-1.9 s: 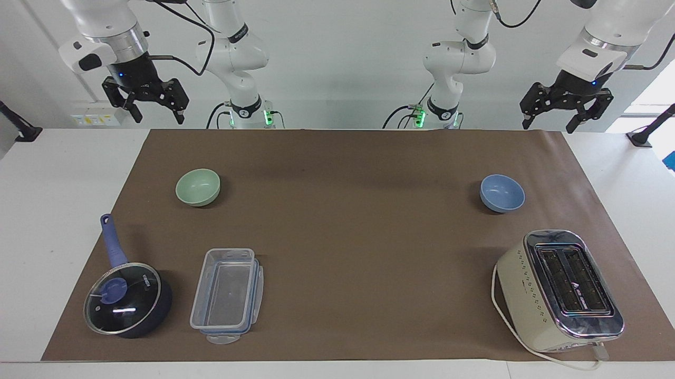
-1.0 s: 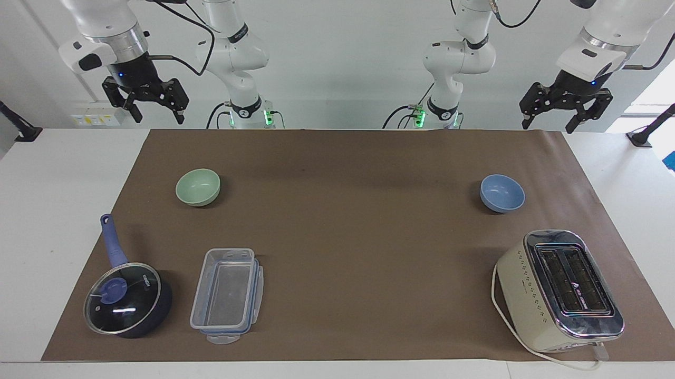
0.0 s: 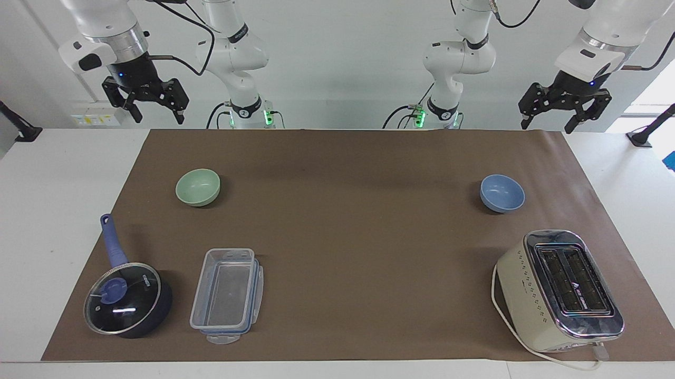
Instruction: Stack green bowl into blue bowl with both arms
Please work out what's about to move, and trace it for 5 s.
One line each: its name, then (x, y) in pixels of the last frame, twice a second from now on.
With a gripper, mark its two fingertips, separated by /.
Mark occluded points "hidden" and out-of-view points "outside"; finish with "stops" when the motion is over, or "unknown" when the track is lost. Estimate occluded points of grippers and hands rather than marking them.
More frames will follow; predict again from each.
blue bowl: (502, 194) (502, 194) (502, 194) (502, 194) (502, 194) (502, 194) (502, 194) (502, 193) (493, 189) (446, 194) (391, 195)
robot's left gripper: (527, 126)/(568, 130) (527, 127)/(568, 130) (527, 128)/(567, 131) (535, 149)/(572, 154) (539, 172)/(570, 180) (521, 188)/(547, 195) (513, 199)/(535, 204) (519, 203)/(524, 204) (518, 195)/(520, 196) (470, 198)/(471, 199) (400, 201)/(402, 201)

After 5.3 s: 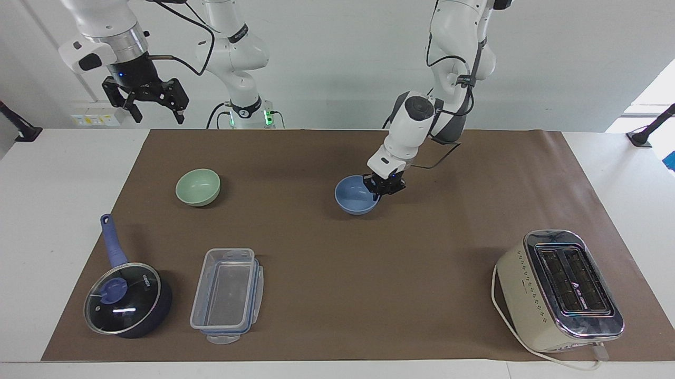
blue bowl: (356, 195) (343, 195) stops
robot's left gripper: (376, 200)/(377, 201) (358, 201)/(360, 201) (352, 198)/(371, 201) (377, 182)/(406, 186) (448, 191)/(482, 195) (521, 168)/(560, 173) (541, 144)/(582, 147) (533, 138)/(572, 142) stops
robot's right gripper: (141, 120)/(180, 121) (141, 120)/(180, 121) (141, 120)/(180, 121) (141, 120)/(180, 121) (141, 120)/(180, 121) (141, 120)/(180, 121) (131, 142)/(169, 144) (154, 187)/(186, 185) (165, 200)/(195, 195) (167, 199)/(188, 196) (179, 196)/(180, 196)

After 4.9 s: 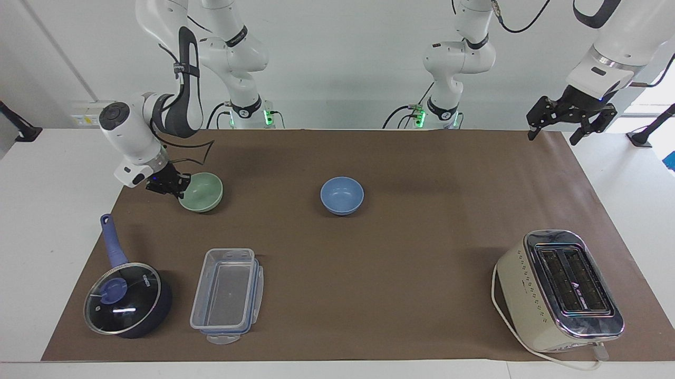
green bowl: (200, 192) (207, 181) (263, 182) (317, 183) (343, 186) (343, 188) (343, 190) stops
robot's right gripper: (179, 198)/(181, 197) (183, 188)/(185, 187) (238, 189)/(239, 188) (303, 187)/(304, 187) (321, 189)/(323, 189) (321, 190)/(322, 190) (320, 195)/(322, 195) (321, 194)/(322, 194) (321, 195)/(323, 195) (316, 196)/(328, 194) (300, 199)/(330, 193)

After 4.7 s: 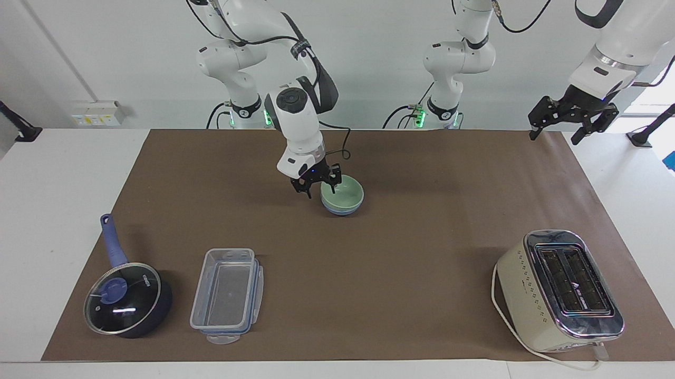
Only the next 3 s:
robot's right gripper: (312, 197)/(333, 192) (281, 200)/(312, 196) (209, 181)/(243, 183) (162, 143)/(198, 147) (146, 120)/(183, 126) (155, 124)/(191, 129) (144, 116)/(181, 119)

